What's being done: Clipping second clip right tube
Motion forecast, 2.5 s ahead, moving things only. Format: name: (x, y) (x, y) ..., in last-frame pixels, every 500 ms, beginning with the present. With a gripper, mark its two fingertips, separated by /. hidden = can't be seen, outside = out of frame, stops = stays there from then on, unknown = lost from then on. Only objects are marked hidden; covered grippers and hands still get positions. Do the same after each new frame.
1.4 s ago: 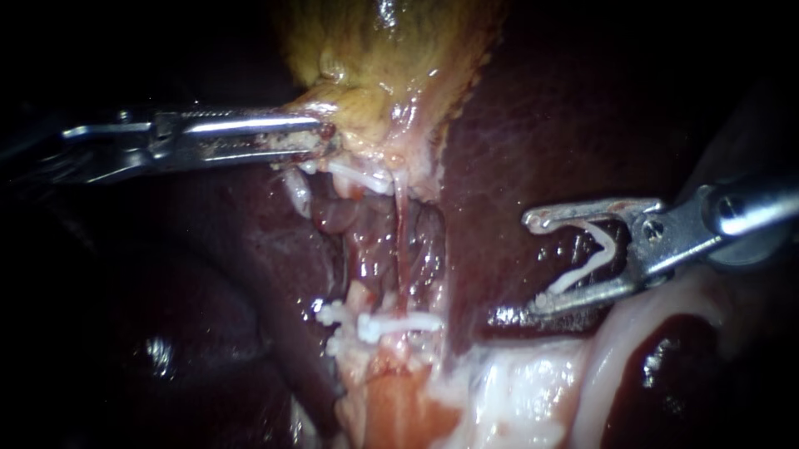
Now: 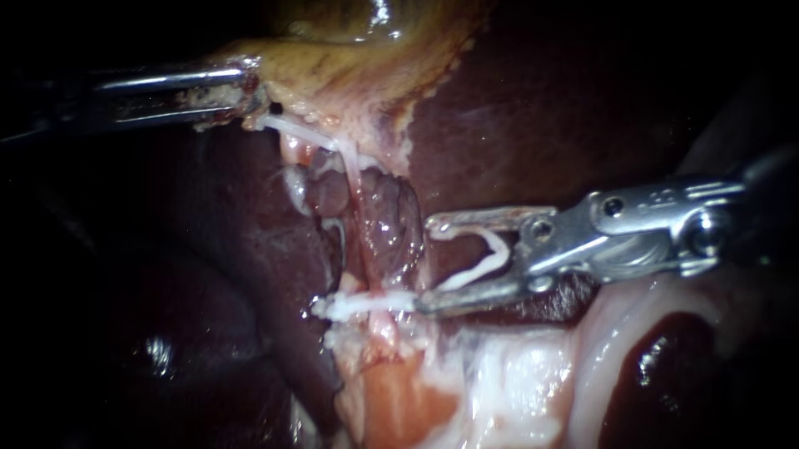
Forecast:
white surgical clip: (474, 259) (434, 284) (394, 309) (361, 329) (355, 328) (355, 326)
right gripper: (428, 226)/(419, 304) (384, 254)/(378, 331) (341, 282)/(336, 357) (305, 305)/(301, 378) (295, 323)/(295, 352) (298, 325)/(297, 343)

